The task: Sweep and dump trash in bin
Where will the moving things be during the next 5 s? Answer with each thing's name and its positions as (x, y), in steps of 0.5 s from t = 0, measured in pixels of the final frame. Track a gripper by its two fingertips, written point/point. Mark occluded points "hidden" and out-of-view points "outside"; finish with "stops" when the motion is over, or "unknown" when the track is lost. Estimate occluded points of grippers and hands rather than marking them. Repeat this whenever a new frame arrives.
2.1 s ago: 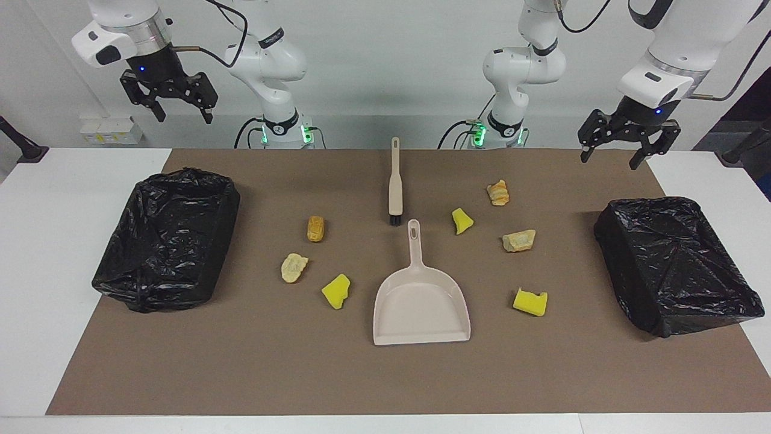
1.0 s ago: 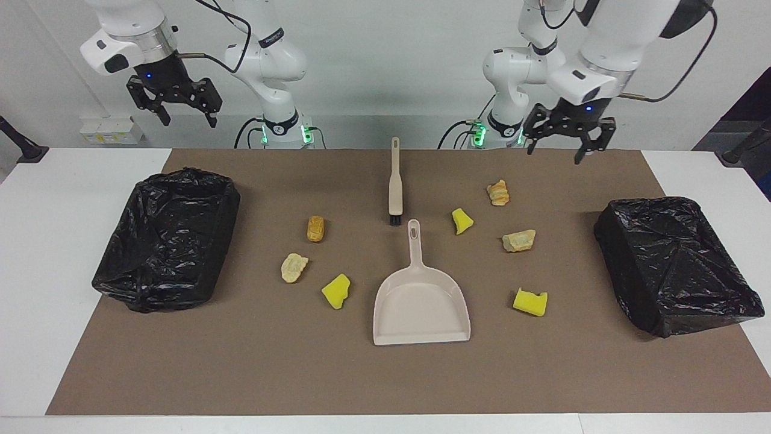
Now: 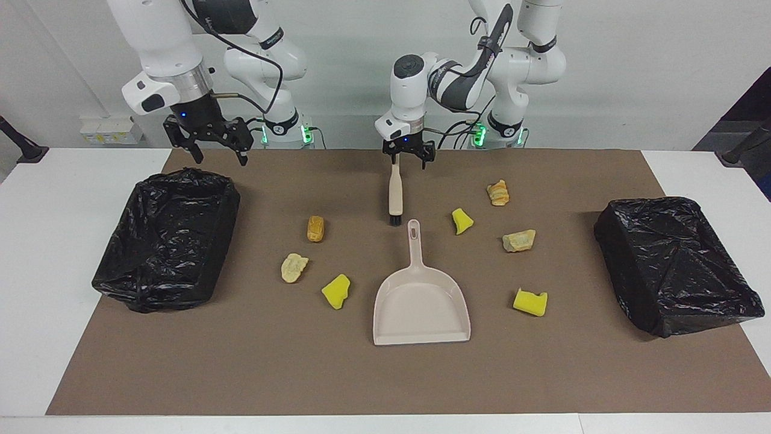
beige dustpan: (420, 300) (420, 300) (420, 300) (420, 300) (420, 300) (419, 300) (408, 292) (377, 258) (365, 228) (369, 215) (376, 212)
beige hand brush: (395, 186) (397, 183) (399, 184) (404, 183) (407, 183) (439, 190) (489, 215) (539, 274) (561, 313) (561, 302) (547, 266)
yellow sponge piece with green back: (530, 301) (530, 301) (530, 301) (530, 301) (530, 301) (530, 301) (530, 301) (530, 301) (530, 301) (525, 292) (511, 268)
robot's left gripper: (393, 163)/(421, 167) (388, 162)/(416, 167) (382, 163)/(411, 166) (381, 164)/(405, 165) (390, 165)/(398, 166) (440, 167)/(448, 169) (512, 195)/(520, 199) (562, 257)/(571, 264) (593, 302)/(601, 310) (583, 289)/(590, 298) (565, 243)/(571, 250)
robot's right gripper: (201, 160)/(243, 162) (279, 207)/(319, 210) (357, 239)/(394, 241) (393, 245)/(428, 246) (397, 255)/(430, 254) (404, 256)/(425, 255) (395, 252)/(407, 250) (337, 212)/(348, 206) (314, 214)/(318, 203) (328, 208)/(331, 197) (337, 209)/(339, 199)

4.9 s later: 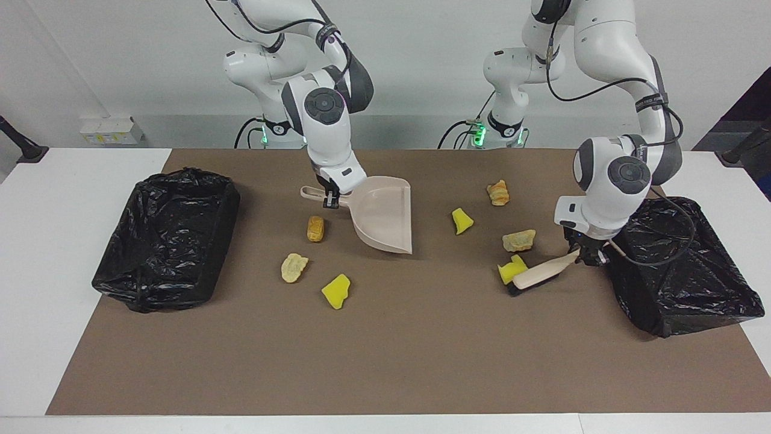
beige dustpan: (375, 212) (378, 213) (386, 211) stops
beige hand brush: (548, 269) (542, 259) (524, 226) (536, 215) (510, 214) (452, 206) (434, 200) (447, 204) (464, 217) (500, 250) (511, 282)
small yellow sponge piece: (461, 221) (461, 221) (461, 221) (461, 221) (454, 224) (422, 226) (389, 216) (387, 213) (385, 212) stops
yellow sponge piece with green back: (512, 270) (507, 262) (486, 246) (484, 245) (481, 251) (472, 264) stops
pale bread piece with golden crust: (518, 241) (518, 239) (502, 231) (504, 230) (488, 233) (445, 237) (429, 232) (431, 237) (431, 239) (425, 240) (424, 240)
robot's left gripper: (572, 255)/(578, 263) (542, 221)/(548, 227) (539, 191)/(548, 194) (524, 188)/(532, 188) (486, 194)/(494, 193) (437, 183)/(445, 182) (410, 167)/(418, 167) (432, 173)/(440, 174) (481, 201)/(490, 203) (515, 253)/(524, 256) (502, 249)/(511, 252)
robot's right gripper: (334, 206)/(336, 196) (347, 205)/(348, 195) (350, 205)/(352, 195) (353, 208)/(354, 199) (357, 205)/(359, 196) (357, 205)/(358, 196) (357, 205)/(358, 196) (356, 204)/(357, 195) (353, 201)/(355, 192) (349, 193)/(353, 185) (350, 195)/(354, 187)

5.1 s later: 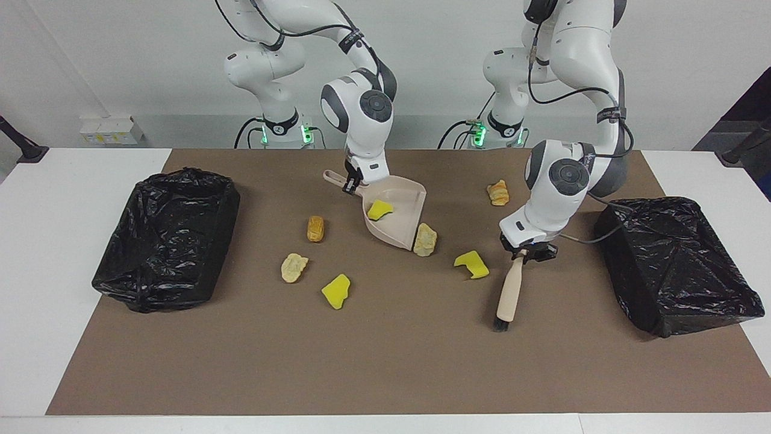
beige hand brush: (512, 288) (461, 247) (434, 204) (452, 184) (494, 172) (523, 174) (512, 187) (489, 204) (474, 206) (466, 208) (458, 206)
yellow sponge piece with green back: (472, 264) (443, 242) (407, 228) (402, 224) (405, 222) (410, 215) (409, 213) (407, 211) (406, 214) (411, 216) (417, 215)
pale bread piece with golden crust: (424, 240) (423, 240) (395, 234) (391, 233) (390, 228) (395, 222) (395, 220) (393, 217) (392, 220) (396, 222) (402, 221)
striped croissant piece: (498, 193) (498, 193) (498, 193) (498, 193) (498, 193) (498, 193) (495, 196) (475, 211) (458, 218) (449, 222) (442, 221)
robot's left gripper: (493, 243)/(502, 246) (450, 195)/(458, 197) (428, 175)/(436, 177) (446, 151)/(454, 152) (488, 146)/(497, 144) (504, 149)/(512, 146) (491, 169)/(497, 165) (461, 191)/(468, 188) (446, 192)/(453, 189) (455, 185)/(463, 184) (450, 184)/(458, 183)

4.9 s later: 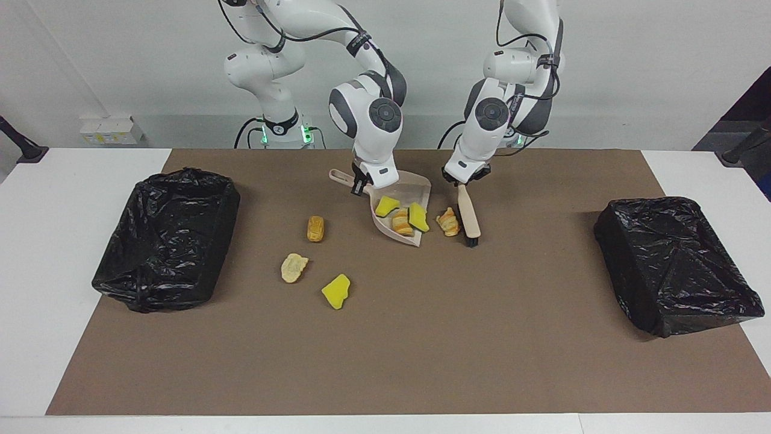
beige dustpan: (394, 204) (394, 199) (395, 198) (392, 198) (387, 199) (377, 196) (373, 192) (362, 195) stops
beige hand brush: (466, 209) (436, 199) (418, 186) (425, 172) (429, 164) (428, 177) (431, 192) (432, 197) (427, 194) (412, 186) (399, 177)
small yellow sponge piece: (387, 206) (387, 200) (384, 197) (380, 198) (375, 201) (365, 198) (363, 197) (351, 199) stops
yellow sponge piece with green back: (418, 217) (413, 211) (403, 208) (400, 207) (394, 208) (386, 205) (384, 202) (375, 204) (375, 204) (376, 200) (375, 195)
pale bread piece with golden crust: (402, 223) (400, 216) (392, 212) (388, 213) (382, 215) (374, 214) (373, 210) stops
striped croissant piece: (448, 222) (426, 217) (411, 206) (414, 204) (420, 206) (422, 207) (420, 207) (412, 207) (406, 205) (395, 197) (379, 182)
robot's left gripper: (456, 185)/(463, 185) (428, 179)/(436, 179) (411, 163)/(419, 163) (419, 148)/(427, 148) (426, 138)/(435, 139) (433, 163)/(441, 165) (433, 173)/(441, 175) (435, 174)/(443, 177) (436, 175)/(443, 177) (416, 161)/(423, 164) (400, 151)/(407, 153)
robot's right gripper: (356, 192)/(360, 184) (358, 187)/(361, 179) (357, 185)/(361, 177) (355, 187)/(358, 178) (341, 192)/(344, 183) (333, 190)/(335, 180) (328, 194)/(329, 185) (318, 194)/(319, 184) (323, 191)/(324, 181) (328, 191)/(329, 182) (330, 190)/(332, 181)

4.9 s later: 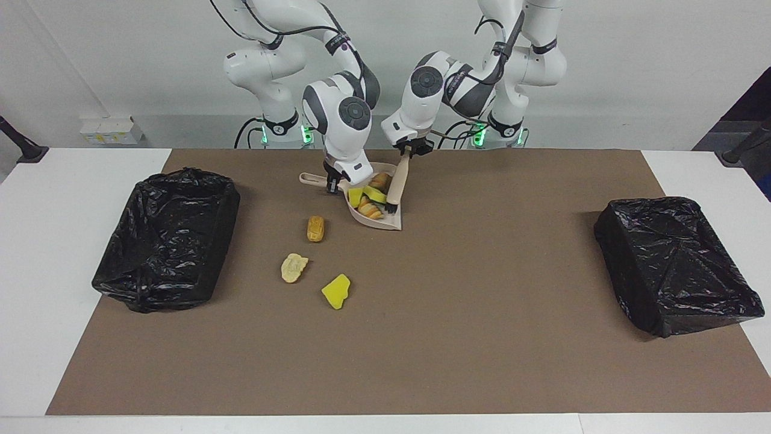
beige dustpan: (366, 194) (365, 194) (348, 201) (275, 213) (191, 210) (141, 211) (136, 215) (130, 216) (130, 211) (194, 227) (311, 256)
beige hand brush: (399, 178) (401, 175) (419, 169) (423, 174) (418, 173) stops
small yellow sponge piece: (355, 197) (354, 198) (334, 205) (255, 214) (171, 211) (121, 211) (138, 217) (170, 221) (172, 219) hidden (170, 224)
yellow sponge piece with green back: (375, 195) (375, 195) (355, 206) (280, 216) (200, 213) (153, 214) (170, 223) (200, 233) stops
pale bread piece with golden crust: (369, 210) (367, 210) (346, 219) (264, 232) (181, 228) (133, 228) (152, 236) (184, 247) (183, 254) stops
striped croissant piece: (379, 182) (379, 182) (363, 189) (301, 198) (219, 195) (169, 196) (171, 202) (189, 208) (202, 213) stops
robot's left gripper: (401, 153)/(408, 156) (406, 148)/(414, 150) (419, 144)/(427, 144) (412, 153)/(419, 153) (405, 155)/(412, 154) (404, 158)/(412, 157) (406, 152)/(414, 152) (405, 151)/(417, 152) (416, 157)/(446, 161) (496, 160)/(533, 169) (558, 149)/(602, 157)
robot's right gripper: (329, 191)/(331, 182) (324, 193)/(325, 184) (299, 202)/(301, 192) (217, 204)/(223, 193) (108, 195)/(116, 185) (74, 200)/(81, 190) (71, 201)/(77, 190) (61, 194)/(67, 183) (40, 166)/(49, 156) (130, 190)/(143, 183) (289, 214)/(301, 211)

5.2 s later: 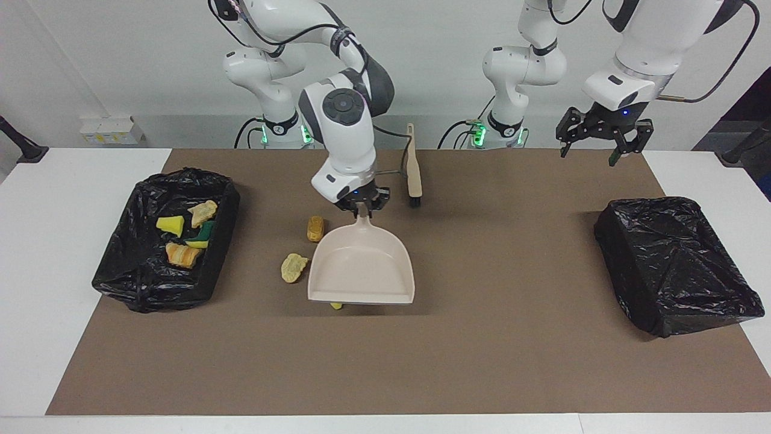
beige dustpan: (361, 260) (430, 249) (434, 253) (426, 267) (426, 269) (426, 269) (426, 269) (426, 269) (426, 269) (416, 270) (411, 271)
robot's left gripper: (565, 154)/(609, 162) (574, 155)/(620, 162) (579, 155)/(624, 162) (573, 154)/(618, 162) (566, 154)/(611, 162) (533, 152)/(577, 161) (452, 166)/(490, 175) (408, 195)/(441, 205) (403, 218)/(434, 226) (407, 221)/(428, 226) (419, 226)/(430, 229)
robot's right gripper: (349, 216)/(361, 216) (429, 207)/(440, 207) (413, 224)/(424, 223) (417, 226)/(428, 225) (395, 237)/(422, 233) (324, 244)/(362, 240) (342, 176)/(378, 174) (350, 138)/(381, 135) (368, 121)/(397, 116) (392, 131)/(418, 127) (402, 133)/(414, 131)

